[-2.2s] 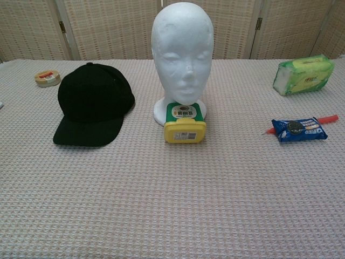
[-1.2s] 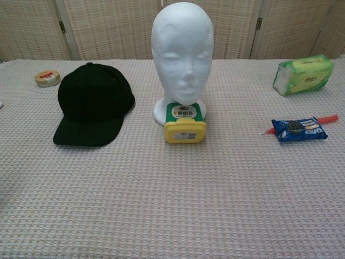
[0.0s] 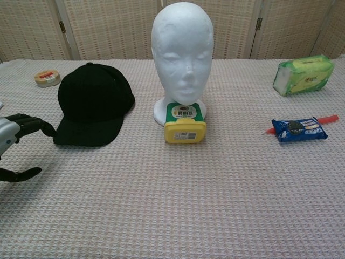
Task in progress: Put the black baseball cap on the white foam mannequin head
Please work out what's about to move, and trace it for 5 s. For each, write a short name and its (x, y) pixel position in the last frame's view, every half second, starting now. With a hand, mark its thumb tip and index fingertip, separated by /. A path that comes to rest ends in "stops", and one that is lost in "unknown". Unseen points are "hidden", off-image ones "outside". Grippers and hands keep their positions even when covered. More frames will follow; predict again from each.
black baseball cap: (93, 104) (93, 104) (93, 104) (93, 104) (93, 104) (93, 104) (94, 104) (95, 103) (96, 101) (96, 99) (91, 93)
five-fingered robot hand: (40, 169)/(55, 135) (51, 161)/(64, 130) (56, 158)/(67, 128) (61, 154)/(70, 127) (66, 148)/(73, 124) (72, 144)/(76, 123) (77, 143)/(80, 126) (79, 141)/(81, 127) (79, 137)/(80, 126) (77, 133)/(78, 124) (67, 124)/(67, 115)

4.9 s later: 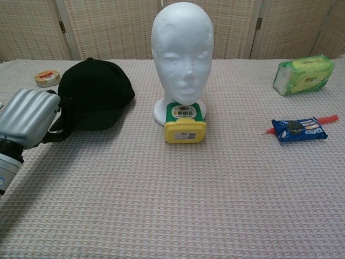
black baseball cap: (93, 95) (83, 83) (62, 56) (46, 24) (58, 5) (87, 0) (123, 0) (158, 0) (173, 0) (175, 1) (174, 7)
five-fingered robot hand: (71, 128)/(71, 120) (54, 110)/(52, 101) (29, 81)/(27, 71) (9, 46)/(6, 36) (12, 17)/(10, 10) (23, 0)/(23, 0) outside (119, 0)/(119, 0) (138, 5)/(137, 0) (142, 18)/(141, 6) (144, 31)/(145, 18)

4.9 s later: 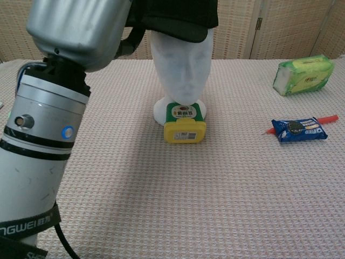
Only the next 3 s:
black baseball cap: (174, 4) (177, 19) (181, 29) stops
five-fingered robot hand: (142, 28)/(143, 15) (150, 43)/(153, 29) (149, 67)/(161, 27) (126, 79)/(144, 2) (72, 69)/(81, 0) outside outside

